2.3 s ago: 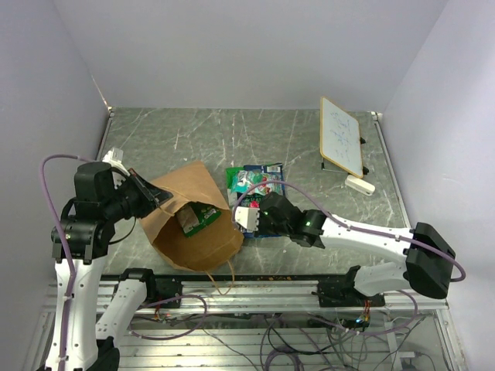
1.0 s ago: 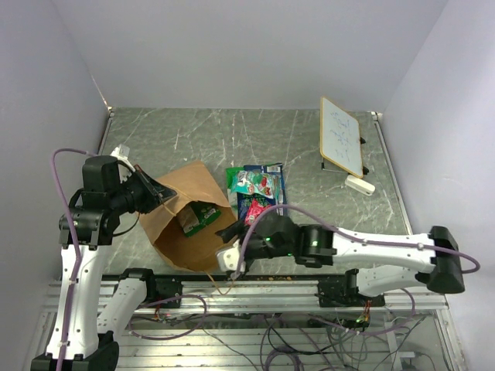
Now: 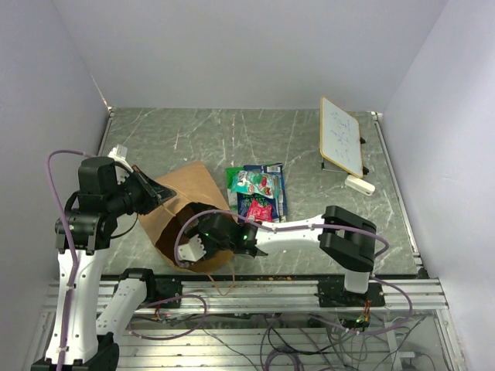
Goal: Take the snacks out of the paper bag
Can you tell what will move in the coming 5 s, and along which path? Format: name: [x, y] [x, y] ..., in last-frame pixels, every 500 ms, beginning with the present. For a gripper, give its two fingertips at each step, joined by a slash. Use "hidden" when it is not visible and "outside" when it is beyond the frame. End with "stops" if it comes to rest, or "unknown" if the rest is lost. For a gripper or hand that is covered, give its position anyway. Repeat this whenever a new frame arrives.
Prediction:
brown paper bag: [190, 219] [190, 218] [190, 215] [189, 212] [188, 212] [185, 209] [182, 203] [177, 199] [169, 204] stops
green and yellow Fox's packet: hidden hidden hidden hidden [199, 225] [229, 196] [247, 189] [252, 202] [252, 207] [257, 208] [257, 208]
small blue snack packet: hidden hidden hidden hidden hidden [198, 194] [193, 190] [187, 186] hidden hidden hidden
robot's left gripper: [175, 192]/[175, 192] [177, 194]/[177, 194] [176, 197]/[176, 197] [174, 190]/[174, 190] [174, 186]/[174, 186] [166, 182]/[166, 182] [160, 182]/[160, 182] [158, 183]/[158, 183] [152, 185]/[152, 185] stops
robot's right gripper: [204, 236]/[199, 224] [196, 229]/[192, 219] [188, 217]/[187, 216] [190, 214]/[190, 213] [204, 214]/[204, 213] [244, 173]/[245, 172] [266, 174]/[267, 173] [261, 187]/[261, 186] [262, 196]/[262, 195] [259, 193]/[259, 192] [252, 183]/[253, 182]

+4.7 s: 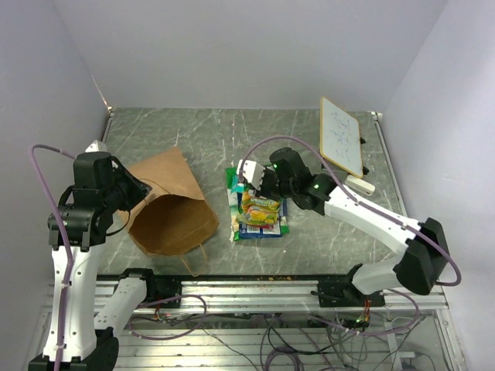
brown paper bag: [169, 204] [171, 207] [173, 209] [173, 209] [174, 209] [172, 208] [170, 205] [168, 202] [161, 207] [159, 212] [157, 215]
green and yellow Fox's packet: [259, 209] [256, 207] [252, 208] [243, 223] [231, 237] [227, 240] stops
robot's left gripper: [150, 187]/[150, 187] [152, 188]/[152, 188] [167, 190]/[167, 190] [171, 187]/[171, 187] [171, 187]/[171, 187] [173, 186]/[173, 186] [172, 179]/[172, 179] [176, 182]/[176, 182] [178, 182]/[178, 182] [176, 179]/[176, 179] [168, 189]/[168, 189]
robot's right gripper: [257, 187]/[257, 186] [249, 184]/[250, 183] [250, 183]/[250, 180] [254, 181]/[257, 170] [248, 189]/[252, 174] [213, 242]/[208, 220] [180, 222]/[180, 201] [177, 211]/[180, 191] [173, 200]/[175, 195] [182, 205]/[182, 204] [185, 209]/[186, 208]

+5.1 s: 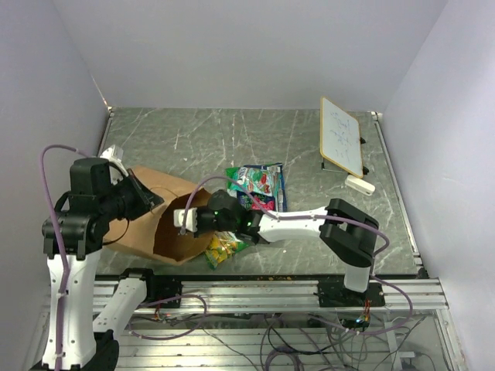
brown paper bag: [156, 216] [157, 222] [157, 220] [142, 225] [137, 230] [150, 216] [155, 218] [155, 220] [154, 217] [164, 210] [175, 210]
robot's left gripper: [163, 199]/[163, 199] [156, 205]/[156, 205] [161, 201]/[161, 201] [167, 200]/[167, 200] [170, 201]/[170, 201] [175, 182]/[175, 182] [174, 187]/[174, 187] [172, 194]/[172, 194] [172, 195]/[172, 195] [174, 183]/[174, 183] [174, 184]/[174, 184]
robot's right gripper: [180, 219]/[180, 218] [165, 243]/[164, 233] [154, 227]/[155, 206] [142, 217]/[146, 194] [141, 200]/[142, 198] [194, 180]/[194, 179] [209, 199]/[211, 192] [194, 209]/[199, 182] [184, 181]/[186, 174] [194, 168]/[195, 167] [219, 184]/[219, 183]

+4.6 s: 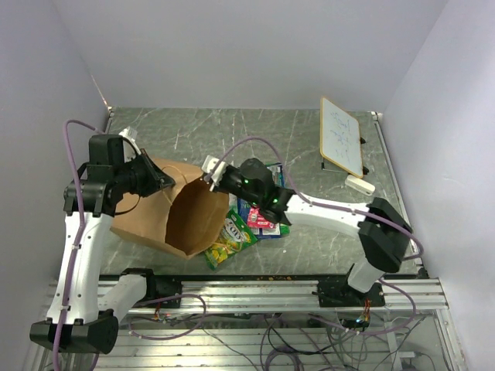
brown paper bag: [169, 208] [177, 210] [174, 208] [174, 208] [173, 206] [173, 201] [175, 197] [176, 194] [176, 195] [171, 201] [167, 204]
robot's left gripper: [174, 180]/[174, 180] [174, 184]/[174, 184] [176, 183]/[176, 183] [179, 183]/[179, 183] [180, 181]/[180, 181] [183, 178]/[183, 178] [185, 176]/[185, 176] [188, 169]/[188, 169] [191, 167]/[191, 167] [193, 169]/[193, 169] [193, 173]/[193, 173]
robot's right gripper: [206, 169]/[206, 168] [220, 197]/[223, 192] [221, 218]/[223, 195] [179, 237]/[180, 217] [165, 224]/[170, 203] [155, 216]/[164, 195] [173, 220]/[185, 197] [169, 222]/[180, 203] [158, 212]/[170, 191] [147, 216]/[158, 194] [150, 212]/[158, 196]

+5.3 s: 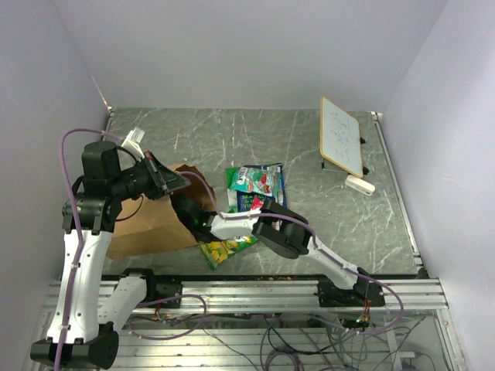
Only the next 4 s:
brown paper bag: [156, 213] [161, 211] [163, 210] [164, 209] [182, 190] [207, 162] [198, 155] [195, 155] [191, 155]
small blue snack packet: hidden hidden hidden [227, 183] [253, 183] [261, 196] [255, 210] [254, 212] [254, 214]
robot's left gripper: [190, 181]/[190, 181] [187, 181]/[187, 181] [191, 171]/[191, 171] [190, 169]/[190, 169] [188, 137]/[188, 137] [173, 129]/[173, 129] [156, 143]/[156, 143] [144, 146]/[164, 131] [123, 153]/[149, 137]
robot's right gripper: [160, 199]/[161, 197] [179, 191]/[180, 190] [213, 174]/[214, 173] [242, 172]/[243, 171] [279, 173]/[279, 172] [275, 194]/[275, 193] [270, 209]/[271, 209] [272, 214]/[275, 211] [270, 212]/[286, 202]

